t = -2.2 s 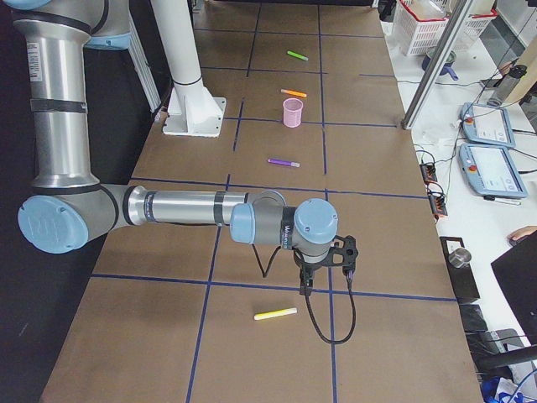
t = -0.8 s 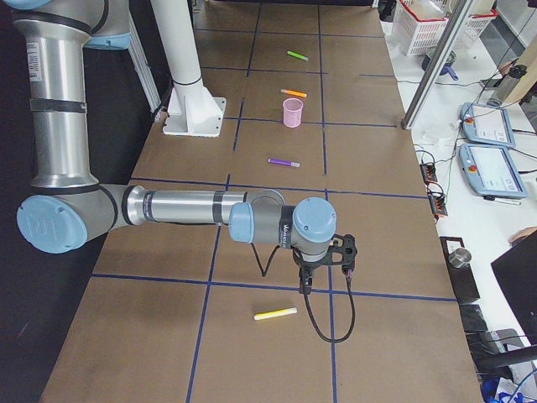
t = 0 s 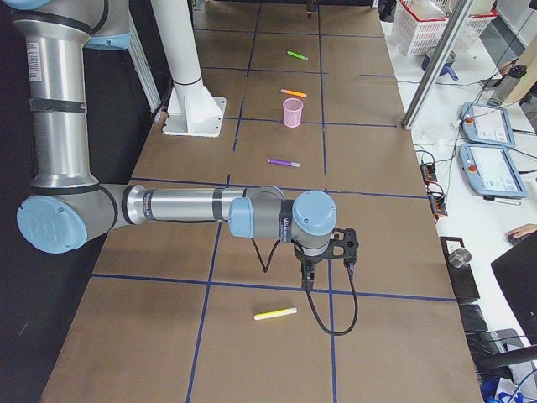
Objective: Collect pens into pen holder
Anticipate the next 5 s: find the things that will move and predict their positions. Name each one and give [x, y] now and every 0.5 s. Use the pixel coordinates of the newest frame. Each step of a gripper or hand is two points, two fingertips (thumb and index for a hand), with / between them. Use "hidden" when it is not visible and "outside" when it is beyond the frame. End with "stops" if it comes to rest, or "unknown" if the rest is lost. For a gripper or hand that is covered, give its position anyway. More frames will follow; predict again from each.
robot's left gripper: [314, 11]/[309, 17] [317, 22]/[309, 27] [310, 37]/[302, 42] [308, 48]/[300, 53] [310, 51]/[302, 56] [307, 53]/[299, 59] [305, 56]/[298, 60] [302, 58]/[300, 59] [301, 55]/[300, 56] [314, 54]/[312, 55] [326, 60]/[323, 61]

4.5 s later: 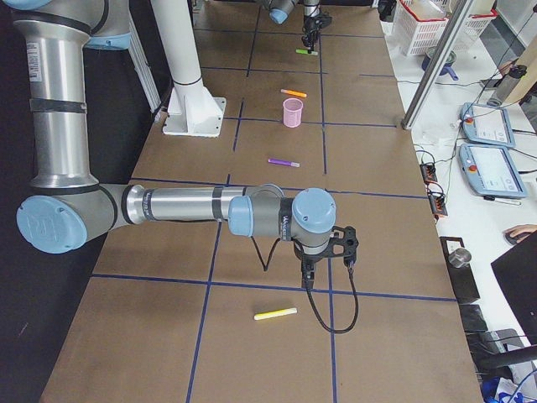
green pen: [306, 52] [306, 61] [306, 70] [305, 78] [302, 85] [299, 92] [298, 94] [298, 96] hidden hidden hidden
robot's left gripper: [316, 54]/[314, 55] [325, 60]/[323, 62] [316, 69]/[313, 70] [309, 75]/[307, 76] [310, 83]/[307, 84] [302, 88]/[299, 89] [300, 93]/[298, 94] [302, 92]/[299, 93] [305, 90]/[294, 92] [309, 84]/[295, 87] [319, 72]/[307, 75]

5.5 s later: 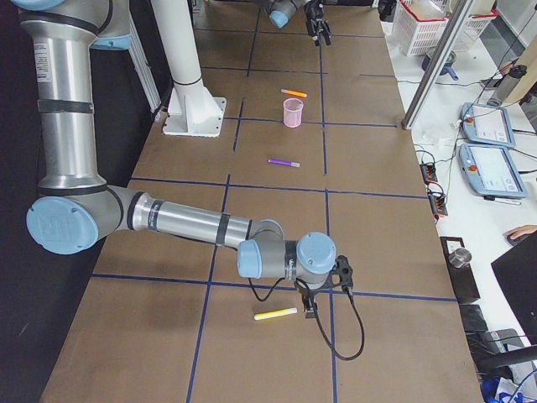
yellow pen: [275, 314] [275, 314] [275, 314] [275, 314] [275, 314] [279, 306] [290, 286] [307, 230] [320, 179] [317, 144] [313, 109]
human hand: [512, 238]/[503, 234] [512, 236]/[504, 232] [512, 235]/[504, 231] [512, 235]/[503, 231] [515, 235]/[509, 230] [524, 234]/[526, 227] outside outside outside outside outside
robot's left gripper: [329, 45]/[319, 46] [332, 27]/[323, 26] [332, 26]/[323, 25] [332, 26]/[323, 25] [332, 26]/[323, 25] [332, 26]/[323, 25] [332, 26]/[323, 25] [332, 26]/[323, 25] [331, 26]/[323, 25] [331, 27]/[323, 27] [329, 31]/[321, 33]
robot's right gripper: [302, 280]/[306, 310] [288, 298]/[296, 327] [283, 296]/[292, 323] [283, 295]/[291, 321] [283, 304]/[287, 316] [286, 305]/[287, 310] [298, 283]/[300, 288] [321, 223]/[323, 228] [331, 165]/[335, 169] [328, 116]/[332, 118] [318, 90]/[321, 93]

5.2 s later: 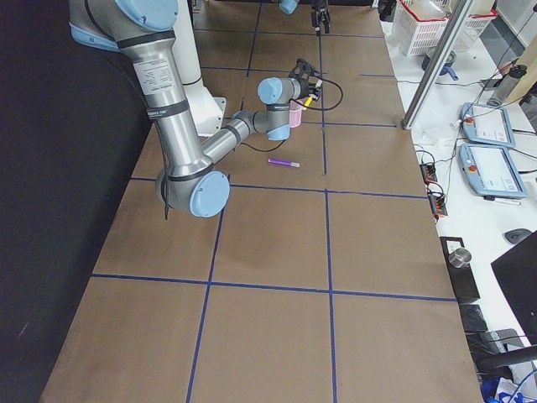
yellow pen: [312, 95] [308, 94] [303, 93] [299, 96] [296, 101] hidden hidden hidden hidden hidden hidden
robot's left gripper: [326, 39]/[319, 42] [321, 58]/[314, 64] [320, 61]/[313, 67] [320, 61]/[313, 67] [320, 61]/[313, 67] [318, 66]/[310, 72] [311, 77]/[303, 85] [308, 84]/[301, 94] [304, 88]/[297, 98] [303, 90]/[297, 99] [302, 94]/[299, 97]
robot's right gripper: [316, 84]/[318, 87] [315, 76]/[317, 78] [309, 78]/[311, 80] [304, 83]/[306, 86] [300, 79]/[310, 88] [303, 77]/[316, 88] [306, 85]/[318, 94] [313, 101]/[323, 110] [316, 105]/[326, 117] stops

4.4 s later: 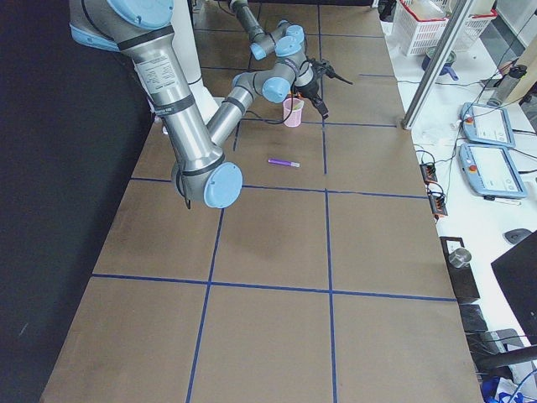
robot's left gripper: [304, 89]/[297, 99] [302, 93]/[299, 98] [301, 95]/[300, 96] [310, 86]/[309, 88] [328, 72]/[326, 74] [325, 73]/[323, 74] [312, 79]/[309, 79] [304, 87]/[302, 87] [303, 90]/[301, 91] [307, 86]/[295, 88] [316, 75]/[304, 79]
robot's right gripper: [316, 106]/[326, 118] [316, 105]/[326, 117] [315, 105]/[325, 117] [316, 105]/[326, 117] [316, 106]/[327, 119] [316, 108]/[326, 120] [315, 108]/[326, 120] [315, 108]/[326, 120] [315, 108]/[326, 120] [315, 108]/[326, 120] [314, 116]/[324, 129]

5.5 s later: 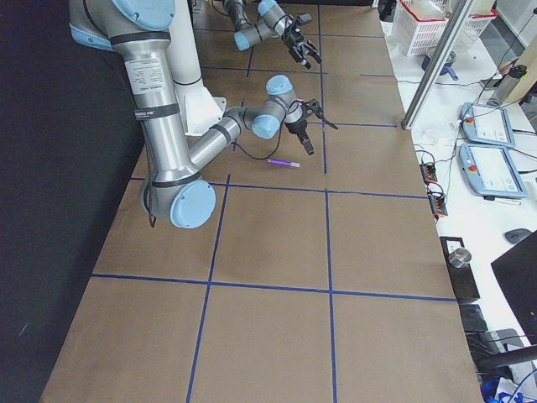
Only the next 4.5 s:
robot's left gripper: [321, 62]/[312, 68] [320, 55]/[312, 61] stops
robot's right gripper: [301, 144]/[308, 158] [292, 156]/[295, 171] [290, 148]/[291, 163] [292, 154]/[292, 169] [292, 158]/[292, 172] [293, 160]/[293, 170] [292, 160]/[292, 170] [291, 161]/[291, 170] [291, 162]/[292, 165] [295, 153]/[295, 156]

